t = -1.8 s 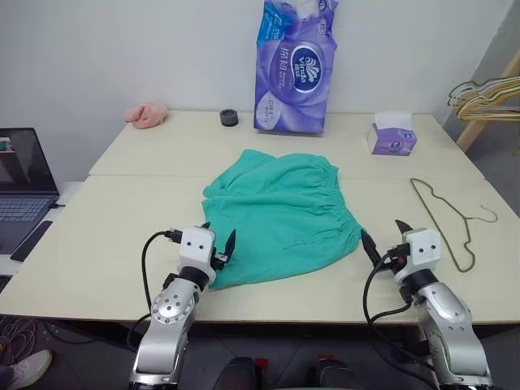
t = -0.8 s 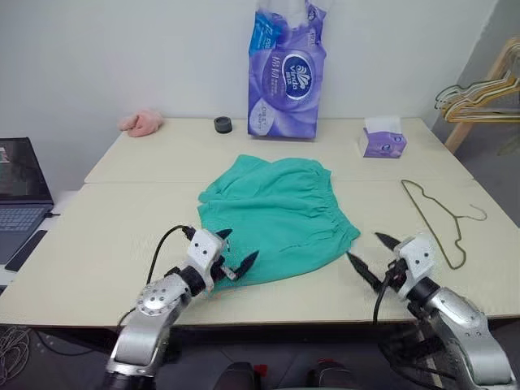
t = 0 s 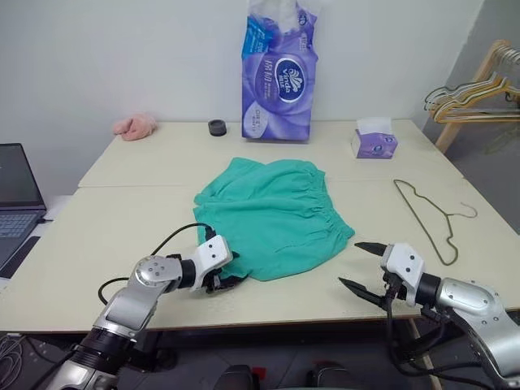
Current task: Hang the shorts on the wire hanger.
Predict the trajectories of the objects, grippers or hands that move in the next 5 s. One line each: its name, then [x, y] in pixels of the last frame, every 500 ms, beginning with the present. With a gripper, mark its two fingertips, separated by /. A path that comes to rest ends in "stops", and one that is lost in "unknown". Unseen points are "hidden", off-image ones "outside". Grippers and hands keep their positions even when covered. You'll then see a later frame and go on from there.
green shorts: [269, 221] [266, 216] [264, 210] [262, 214] [265, 239] [268, 264] [271, 275] [272, 279] [269, 277] stops
olive green wire hanger: [433, 219] [431, 218] [430, 217] [428, 217] [426, 214] [423, 212] [425, 213] [426, 212] [419, 209] [411, 203] [389, 189]
left gripper: [240, 255]/[248, 276] [236, 258]/[239, 261] [227, 245]/[229, 249] [224, 254]/[227, 260] [222, 292]/[227, 302] [221, 329]/[227, 345] [251, 290]/[255, 315] [275, 230]/[285, 265] [287, 215]/[296, 252] [283, 199]/[295, 232] [257, 168]/[275, 192]
right gripper: [338, 278]/[353, 244] [339, 256]/[348, 223] [331, 242]/[333, 219] [334, 244]/[335, 238] [347, 272]/[347, 266] [361, 301]/[358, 294] [368, 273]/[372, 250] [382, 236]/[396, 211] [412, 238]/[419, 228] [426, 233]/[428, 228] [427, 215]/[426, 210]

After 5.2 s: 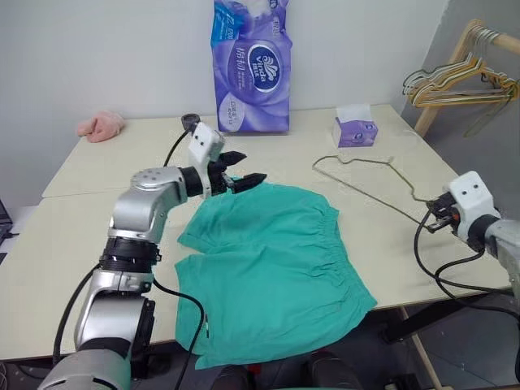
olive green wire hanger: [380, 184] [315, 190] [289, 195] [286, 202] [291, 207] [299, 227] [302, 232] [309, 235] [345, 246] [381, 257] [410, 273]
left gripper: [247, 156]/[267, 175] [243, 189]/[255, 212] [250, 216]/[256, 234] [254, 232]/[258, 237] [259, 234]/[261, 238] [260, 245]/[262, 250] [262, 245]/[265, 253] [267, 231]/[271, 249] [264, 225]/[268, 245] [260, 220]/[266, 242] [258, 217]/[264, 239]
right gripper: [428, 208]/[426, 203] [371, 194]/[369, 189] [345, 189]/[343, 184] [341, 196]/[343, 183] [343, 232]/[351, 193] [345, 245]/[347, 215] [342, 245]/[342, 237] [348, 253]/[349, 249] [375, 282]/[376, 277] [401, 310]/[404, 306] [425, 336]/[429, 333]

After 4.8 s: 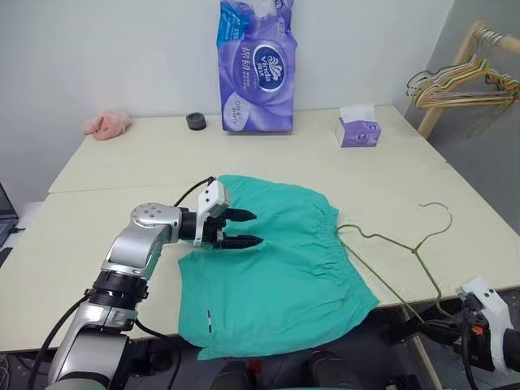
green shorts: [271, 269] [270, 268] [269, 267] [268, 266] [267, 266] [268, 266] [267, 265] [264, 264] [260, 264] stops
olive green wire hanger: [402, 264] [411, 278] [401, 271] [388, 260] [379, 251] [367, 236] [356, 222] [338, 213] [314, 211] [302, 215] [300, 216]
left gripper: [258, 217]/[264, 240] [258, 216]/[264, 238] [258, 213]/[265, 236] [256, 209]/[265, 231] [253, 203]/[262, 225] [249, 198]/[259, 219] [248, 193]/[260, 214] [255, 171]/[266, 198] [267, 165]/[269, 198] [263, 202]/[261, 226] [260, 224]/[263, 229]
right gripper: [417, 327]/[420, 323] [425, 344]/[429, 340] [412, 338]/[415, 334] [397, 322]/[399, 318] [383, 309]/[386, 305] [371, 287]/[373, 284] [362, 270]/[364, 268] [354, 259]/[356, 256] [345, 251]/[347, 247] [339, 249]/[341, 245] [341, 247]/[343, 239]

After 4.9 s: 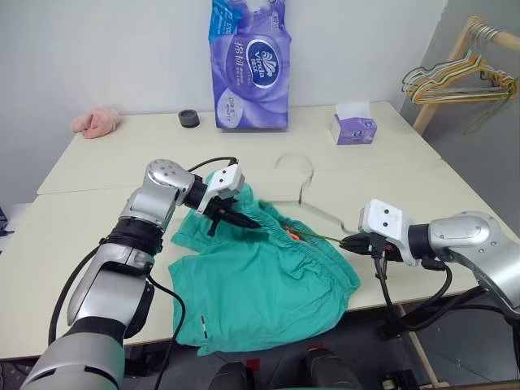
green shorts: [258, 266] [258, 267] [254, 268] [254, 268] [261, 269] [286, 267] [286, 265] [288, 267] [296, 267] [310, 261] [311, 264]
olive green wire hanger: [298, 216] [302, 213] [295, 207] [297, 205] [299, 202] [304, 200] [299, 211] [299, 218] [301, 228] [312, 223] [315, 226]
left gripper: [258, 222]/[262, 227] [262, 229]/[264, 234] [256, 227]/[258, 231] [258, 226]/[260, 230] [259, 224]/[261, 228] [260, 225]/[263, 229] [254, 229]/[257, 233] [255, 237]/[257, 241] [256, 245]/[258, 249] [271, 239]/[273, 243] [275, 242]/[278, 246]
right gripper: [339, 245]/[340, 241] [356, 256]/[362, 235] [379, 279]/[400, 255] [333, 282]/[352, 272] [346, 265]/[351, 263] [375, 239]/[379, 236] [375, 244]/[379, 240] [377, 241]/[381, 237] [385, 239]/[389, 235] [346, 224]/[349, 219] [357, 245]/[365, 210]

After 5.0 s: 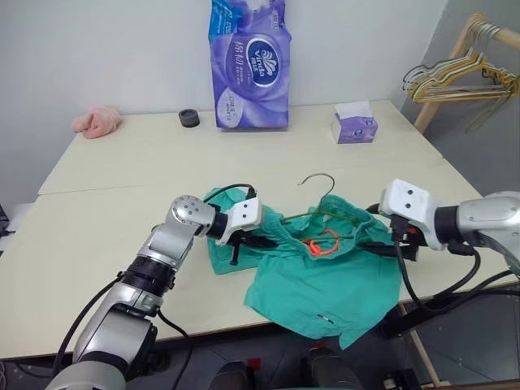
green shorts: [311, 264] [312, 264] [312, 264] [312, 262] [312, 261] [313, 259] [313, 259] [312, 259] [315, 257] [324, 257] [370, 229]
olive green wire hanger: [315, 226] [319, 228] [322, 228] [324, 226] [325, 221] [326, 216] [327, 216] [325, 216] [332, 208] [363, 193] [426, 167]
left gripper: [275, 242]/[278, 246] [277, 244]/[280, 248] [279, 242]/[282, 246] [280, 228]/[283, 232] [268, 219]/[270, 223] [255, 210]/[258, 214] [252, 203]/[255, 213] [252, 197]/[255, 217] [250, 187]/[257, 211] [255, 177]/[266, 199] [309, 158]/[323, 181]
right gripper: [357, 245]/[365, 210] [364, 247]/[373, 219] [360, 249]/[369, 228] [361, 248]/[366, 242] [364, 247]/[368, 242] [366, 246]/[369, 241] [367, 246]/[370, 242] [364, 246]/[367, 243] [367, 245]/[370, 242] [385, 246]/[388, 243] [422, 227]/[425, 225]

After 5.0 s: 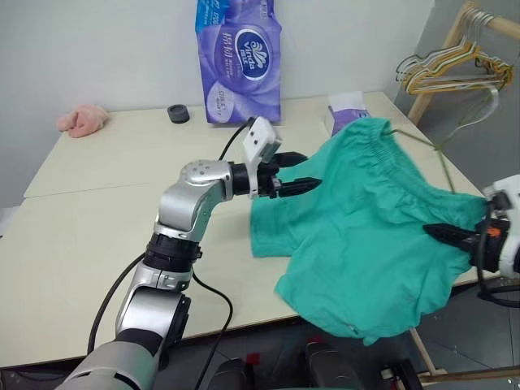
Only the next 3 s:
green shorts: [370, 229] [450, 217] [500, 203] [512, 218] [513, 219] [511, 218] [508, 226]
olive green wire hanger: [426, 167] [516, 154] hidden hidden hidden hidden hidden
left gripper: [309, 158]/[323, 181] [371, 147]/[382, 183] [420, 141]/[429, 184] [456, 124]/[465, 172] [468, 112]/[480, 160] [470, 111]/[482, 159] [363, 123]/[381, 154]
right gripper: [422, 227]/[425, 225] [501, 222]/[505, 219] outside outside outside outside [397, 133]/[439, 118]

